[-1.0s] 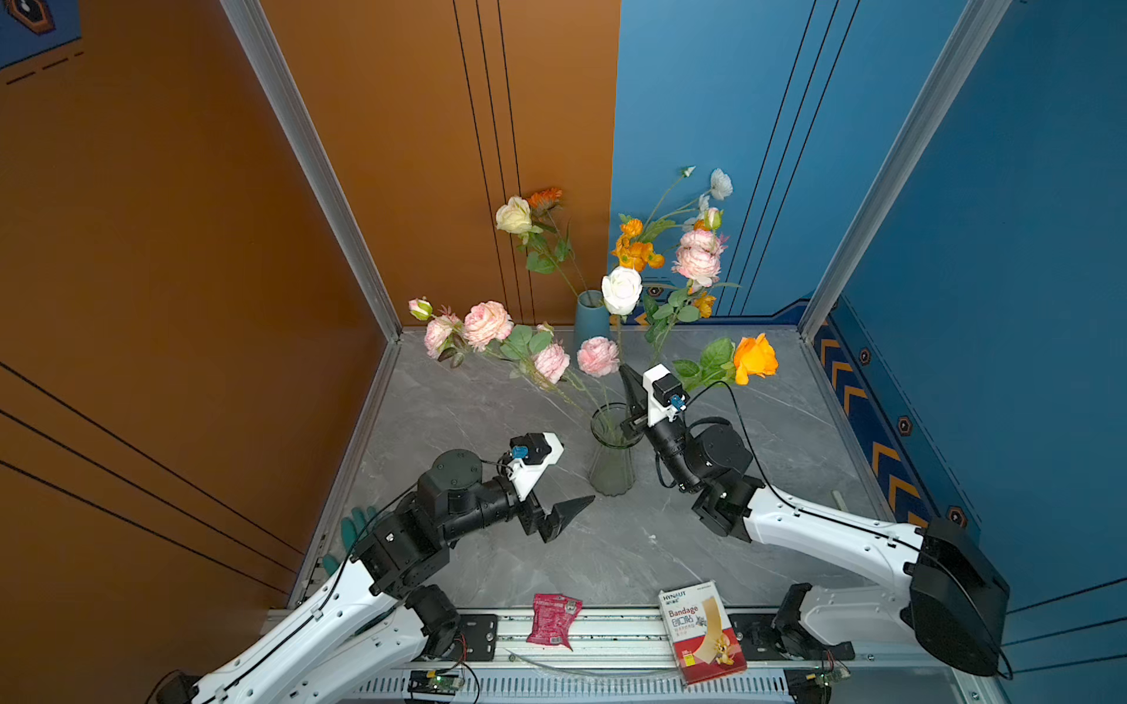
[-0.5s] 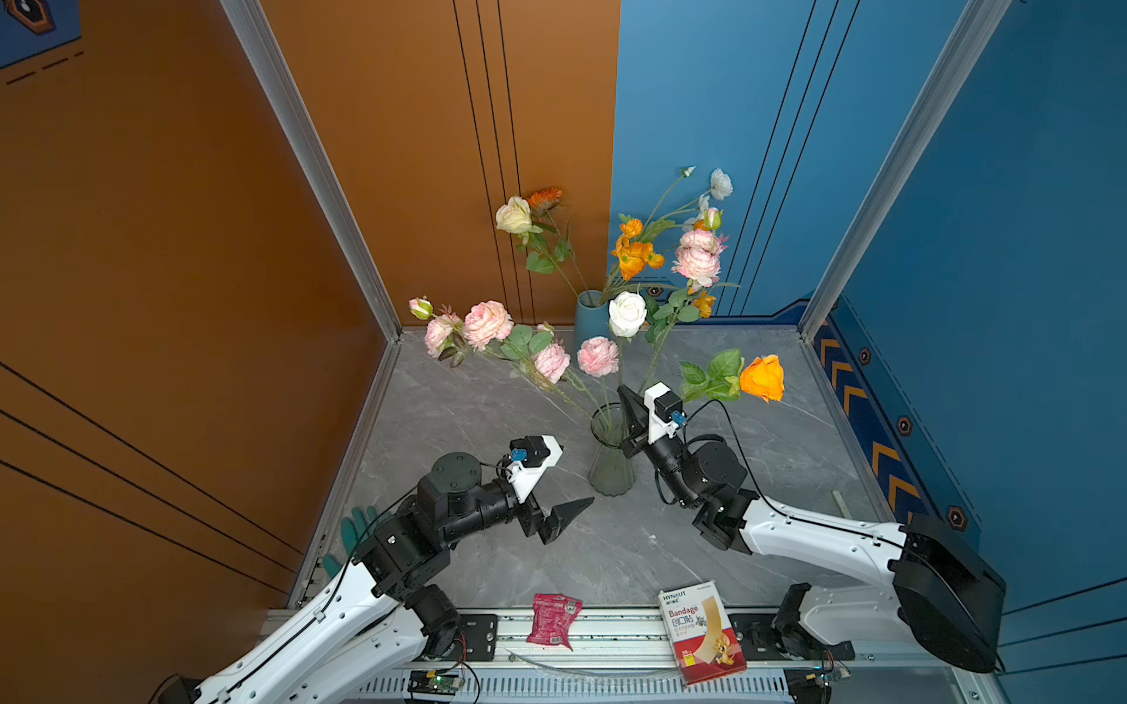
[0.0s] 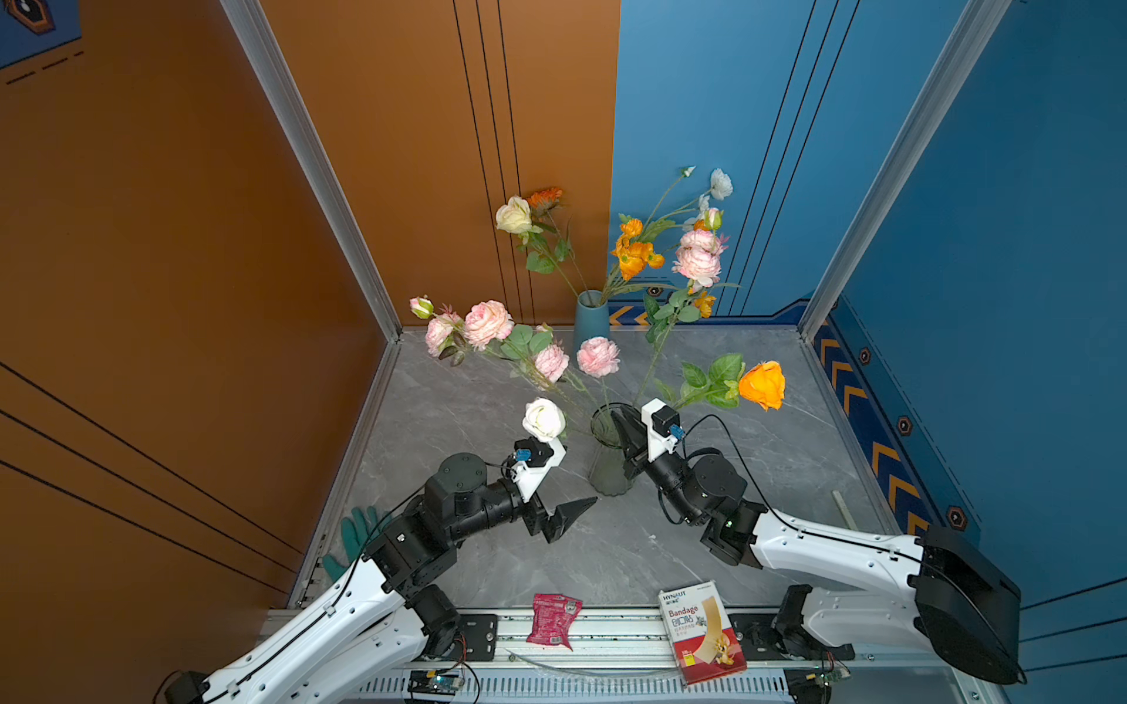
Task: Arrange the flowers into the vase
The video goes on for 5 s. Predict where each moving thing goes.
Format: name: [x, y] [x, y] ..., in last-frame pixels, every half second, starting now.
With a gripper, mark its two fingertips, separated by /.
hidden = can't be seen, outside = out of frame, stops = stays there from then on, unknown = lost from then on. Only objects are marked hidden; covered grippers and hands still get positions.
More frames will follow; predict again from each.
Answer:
white rose: [551, 422] [523, 404] [523, 416] [523, 414] [523, 411] [514, 407] [556, 386] [638, 348] [727, 303] [709, 276] [700, 267]
clear glass vase: [613, 449] [613, 449] [613, 449] [613, 449] [611, 449] [609, 449] [644, 437] [703, 410] [747, 373] [737, 358] [730, 351]
orange rose with leaves: [734, 385] [734, 389] [734, 389] [734, 389] [733, 392] [728, 388] [791, 394] [868, 383] [914, 359] [884, 329] [863, 314]
three-bloom pink flower spray: [498, 341] [498, 341] [498, 341] [498, 341] [497, 340] [495, 337] [538, 309] [603, 282] [687, 209] [681, 205] [677, 208]
single pink flower: [600, 366] [600, 366] [600, 366] [600, 366] [599, 366] [596, 368] [642, 350] [714, 316] [771, 271] [760, 264] [748, 264]
two-bloom pink flower spray: [688, 282] [688, 282] [688, 282] [688, 282] [688, 282] [682, 280] [748, 262] [874, 252] [986, 245] [941, 243] [909, 246]
robot's left gripper: [566, 450]/[595, 498] [568, 454]/[596, 501] [572, 460]/[599, 505] [570, 458]/[598, 503] [572, 455]/[600, 499] [572, 454]/[600, 499] [574, 455]/[602, 498] [585, 447]/[613, 491] [603, 434]/[628, 480] stops
robot's right gripper: [613, 413]/[621, 408] [609, 440]/[650, 413] [605, 467]/[646, 439] [602, 450]/[641, 428] [594, 445]/[624, 426] [595, 443]/[620, 426] [629, 435]/[655, 420] [695, 396]/[727, 391] [745, 347]/[779, 350] [741, 323]/[772, 326] [729, 326]/[757, 328]

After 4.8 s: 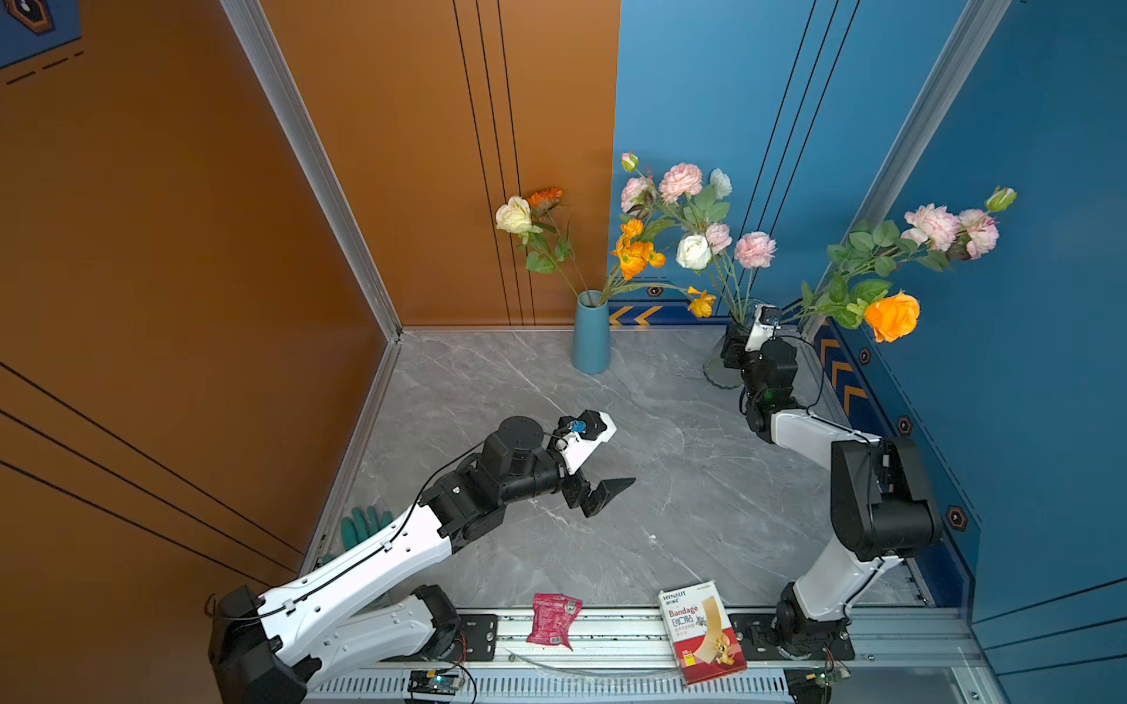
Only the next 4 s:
white rose: [699, 262] [702, 272] [697, 280] [689, 281] [686, 277] [683, 277] [675, 279] stops
orange rose with leaves: [868, 313] [857, 315] [841, 312] [824, 304] [816, 298] [816, 303] [814, 317] stops
three-bloom pink flower spray: [678, 202] [675, 214] [667, 221] [656, 223] [651, 221] [653, 222] stops
single pink flower: [754, 260] [742, 268] [732, 270] [725, 268] [724, 266] [726, 269] [730, 276] stops
two-bloom pink flower spray: [917, 243] [899, 249] [879, 248] [860, 240] [851, 234] [856, 238] [866, 249] [871, 255] [872, 257]
robot's left gripper: [606, 433]/[633, 481] [614, 437]/[641, 484] [616, 436]/[643, 484] [615, 436]/[643, 484] [615, 436]/[642, 484] [614, 434]/[642, 483] [583, 403]/[619, 443] [478, 417]/[525, 426] [438, 435]/[482, 434]
robot's right gripper: [732, 324]/[760, 327] [724, 329]/[751, 331] [718, 330]/[743, 331] [705, 327]/[731, 326] [704, 323]/[735, 322] [705, 320]/[746, 320] [703, 365]/[748, 364] [717, 418]/[764, 422] [745, 437]/[791, 445]

